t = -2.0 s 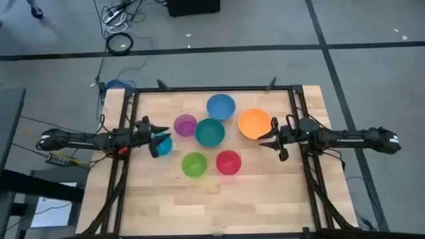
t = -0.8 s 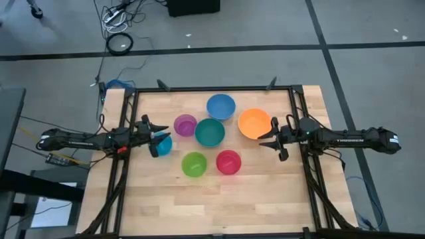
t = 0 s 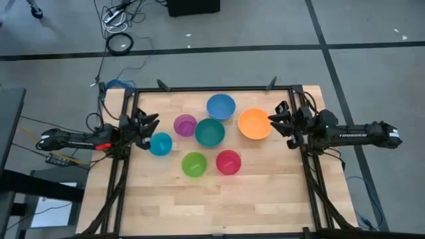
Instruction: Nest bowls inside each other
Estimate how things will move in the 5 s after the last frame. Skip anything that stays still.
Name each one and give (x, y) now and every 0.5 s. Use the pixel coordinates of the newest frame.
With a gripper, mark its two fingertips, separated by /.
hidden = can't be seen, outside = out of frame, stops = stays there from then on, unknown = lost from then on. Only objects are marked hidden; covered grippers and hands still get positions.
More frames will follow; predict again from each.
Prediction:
teal bowl: (210, 133) (210, 133) (210, 133) (210, 134) (211, 136) (220, 131) (243, 124) (252, 126) stops
pink-red bowl: (228, 162) (228, 162) (228, 162) (228, 162) (228, 162) (233, 166) (236, 169) stops
robot's left gripper: (158, 115)/(159, 121) (163, 118)/(164, 123) (170, 115)/(173, 121) (179, 116)/(182, 122) (179, 116)/(182, 121) (178, 115)/(182, 120) (179, 115)/(182, 120) (179, 114)/(183, 120) (179, 114)/(183, 120) (184, 111)/(188, 117) (182, 112)/(186, 118)
robot's right gripper: (270, 123)/(268, 118) (237, 114)/(238, 110) (237, 120)/(240, 117) (221, 133)/(225, 129) (219, 134)/(223, 130) (222, 125)/(222, 125) (262, 112)/(262, 112) (260, 120)/(262, 119) (256, 118)/(261, 115) (213, 113)/(216, 108) (209, 118)/(212, 113)

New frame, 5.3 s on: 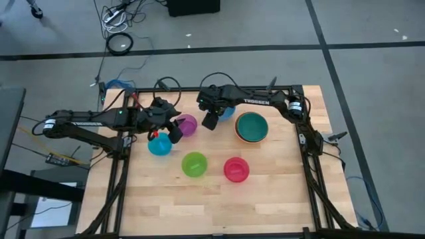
large blue bowl: (220, 107) (222, 106) (234, 108) (250, 117) (251, 121) (251, 125) stops
robot's left gripper: (181, 113)/(185, 119) (181, 113)/(185, 119) (181, 113)/(185, 119) (182, 114)/(185, 120) (182, 115)/(185, 120) (182, 115)/(185, 121) (184, 128)/(187, 134) (184, 136)/(185, 143) stops
robot's right gripper: (210, 119)/(213, 114) (213, 122)/(215, 118) (228, 118)/(228, 118) (244, 135)/(244, 135) (242, 139)/(244, 134) (239, 151)/(242, 146) (243, 173)/(248, 168) (240, 167)/(246, 164) (244, 164)/(249, 160) (243, 167)/(249, 164) (244, 162)/(244, 161)

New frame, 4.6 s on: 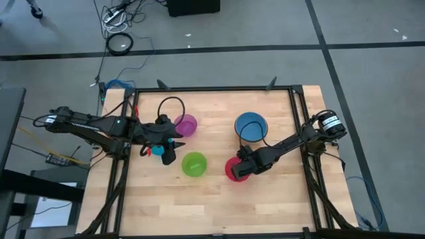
pink-red bowl: (238, 169) (237, 162) (242, 149) (247, 136) (250, 126) stops
robot's left gripper: (184, 137)/(185, 143) (187, 134)/(189, 140) (190, 114)/(193, 121) (174, 106)/(178, 111) (172, 103)/(176, 108) (178, 122)/(181, 127) (176, 148)/(178, 153) (178, 149)/(181, 154) (184, 156)/(188, 160) (188, 161)/(192, 165) (185, 151)/(189, 155)
robot's right gripper: (243, 167)/(247, 165) (245, 153)/(245, 153) (257, 114)/(257, 114) (260, 115)/(260, 115) (253, 120)/(256, 116) (265, 109)/(269, 104) (279, 110)/(283, 105) (273, 126)/(276, 121) (270, 128)/(273, 123) stops

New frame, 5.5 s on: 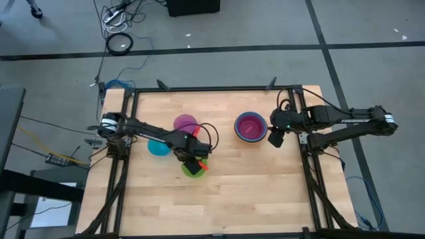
lime green bowl: (194, 165) (225, 138) (240, 127) (245, 126) (250, 125) stops
robot's left gripper: (185, 157)/(189, 162) (212, 144)/(212, 144) (242, 113)/(242, 113) (241, 111)/(243, 113) (235, 102)/(237, 104) (196, 92)/(199, 95) (188, 102)/(191, 105) (184, 103)/(187, 106) stops
robot's right gripper: (268, 128)/(271, 123) (269, 124)/(271, 119) (280, 116)/(282, 111) (278, 117)/(280, 112) (266, 121)/(269, 116) (208, 124)/(210, 119) (188, 134)/(188, 129) (188, 136)/(188, 131) (182, 141)/(181, 134) (187, 137)/(187, 129) (186, 134)/(186, 127)

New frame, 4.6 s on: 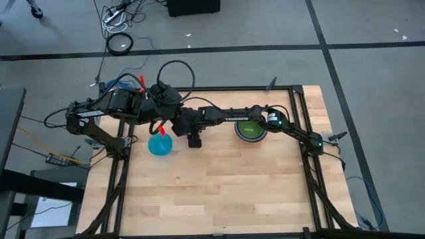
purple bowl: hidden (189, 121) (194, 114) (217, 118) (240, 123) (250, 125) stops
small cyan bowl: (160, 144) (160, 144) (160, 144) (160, 144) (160, 144) hidden hidden hidden hidden hidden (203, 121)
robot's left gripper: (183, 104)/(186, 107) (183, 104)/(186, 107) (183, 104)/(186, 108) (172, 120)/(174, 123) (168, 140)/(170, 143) (169, 140)/(171, 143) (170, 142)/(172, 145) (163, 152)/(166, 154) (161, 152)/(164, 154) (161, 153)/(166, 156) (198, 139)/(198, 139)
robot's right gripper: (187, 138)/(187, 130) (186, 132)/(186, 126) (192, 124)/(192, 124) (229, 111)/(229, 111) (245, 132)/(245, 132) (247, 135)/(248, 132) (250, 134)/(252, 129) (258, 132)/(259, 126) (251, 137)/(253, 131) (246, 141)/(247, 135) (249, 136)/(250, 130)

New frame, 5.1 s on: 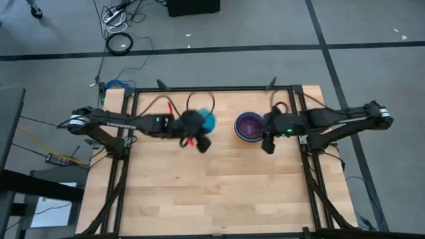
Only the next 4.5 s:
small cyan bowl: (203, 121) (234, 114) (247, 122) stops
robot's left gripper: (209, 130)/(209, 130) (244, 122)/(244, 122) (249, 129)/(249, 130) (248, 128)/(250, 131) (241, 105)/(243, 109) (238, 106)/(239, 110) (217, 97)/(218, 102) (207, 94)/(207, 101) (193, 99)/(194, 104) (176, 101)/(177, 106)
robot's right gripper: (253, 133)/(254, 127) (274, 139)/(274, 133) (274, 141)/(273, 135) (270, 143)/(270, 138) (258, 126)/(261, 122) (247, 129)/(250, 125) (270, 126)/(270, 119) (287, 122)/(285, 114) (268, 120)/(266, 112) (297, 122)/(294, 115)

